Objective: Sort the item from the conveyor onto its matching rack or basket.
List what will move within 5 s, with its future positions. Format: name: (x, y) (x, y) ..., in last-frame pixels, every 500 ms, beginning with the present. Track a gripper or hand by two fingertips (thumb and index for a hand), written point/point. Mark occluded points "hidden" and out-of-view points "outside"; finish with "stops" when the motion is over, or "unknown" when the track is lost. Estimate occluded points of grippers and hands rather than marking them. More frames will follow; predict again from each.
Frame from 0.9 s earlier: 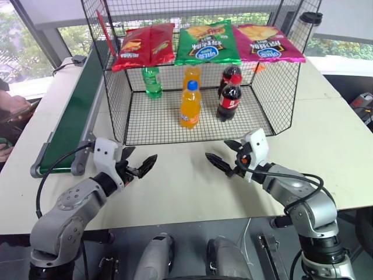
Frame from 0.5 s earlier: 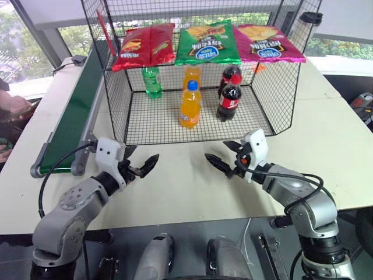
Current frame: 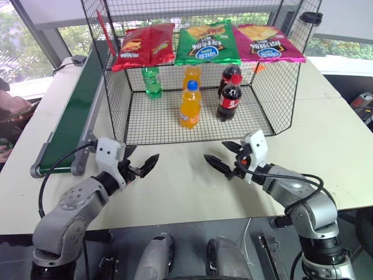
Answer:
green soda bottle with yellow cap: (2, 145) (3, 138) (51, 88) (87, 50) (79, 60) (72, 78) (61, 101) (47, 126) (70, 128) (110, 121) (149, 115)
left gripper: (138, 146)/(159, 154) (136, 145)/(158, 153) (105, 130)/(132, 134) (67, 117)/(99, 117) (43, 132)/(73, 127) (43, 139)/(73, 139) (43, 140)/(73, 139) (40, 135)/(72, 130) (65, 132)/(94, 128) (103, 125)/(130, 123) (142, 118)/(166, 119)
right gripper: (204, 155)/(221, 142) (203, 155)/(221, 141) (198, 165)/(212, 144) (191, 171)/(203, 146) (189, 170)/(201, 144) (186, 164)/(200, 140) (186, 163)/(200, 139) (186, 163)/(200, 139) (188, 163)/(203, 140) (192, 162)/(207, 140) (195, 161)/(211, 140)
hand on the left: (6, 146)/(13, 150) outside outside (71, 33)/(82, 28) outside outside outside outside outside outside outside
hand on the right: (30, 105)/(32, 112) (32, 105)/(32, 113) (32, 105)/(31, 113) (30, 104)/(28, 113) (26, 102)/(26, 111) (28, 101)/(27, 111) (27, 102)/(26, 111) (22, 98)/(23, 109) (23, 98)/(24, 109) (26, 100)/(26, 109) (30, 101)/(29, 110)

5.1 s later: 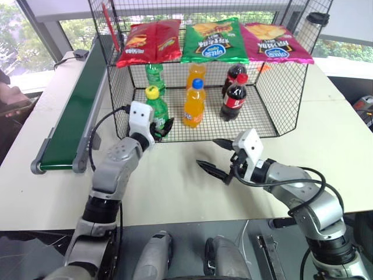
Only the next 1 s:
left gripper: (149, 117)/(174, 118) (152, 112)/(175, 112) (150, 109)/(175, 108)

